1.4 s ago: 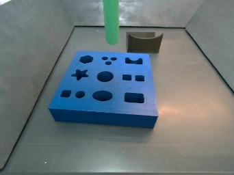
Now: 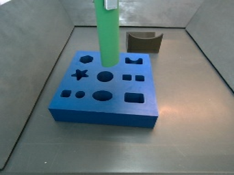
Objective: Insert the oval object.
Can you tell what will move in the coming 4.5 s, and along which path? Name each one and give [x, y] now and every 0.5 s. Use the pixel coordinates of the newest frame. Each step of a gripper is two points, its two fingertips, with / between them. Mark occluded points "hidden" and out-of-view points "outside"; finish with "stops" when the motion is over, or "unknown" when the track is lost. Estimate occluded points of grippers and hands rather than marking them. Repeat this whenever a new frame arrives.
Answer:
green oval peg: [108, 28] [106, 37] [103, 46] [101, 54] [103, 62] [101, 65] [100, 70] [102, 78] [103, 83] [104, 87]
robot gripper: [111, 9]/[107, 0] [105, 21]/[106, 11] [99, 33]/[105, 21] [93, 45]/[103, 31] [95, 53]/[107, 40] [91, 56]/[102, 43] [90, 62]/[101, 49] [95, 72]/[105, 58] [97, 78]/[107, 65] [98, 82]/[107, 69]

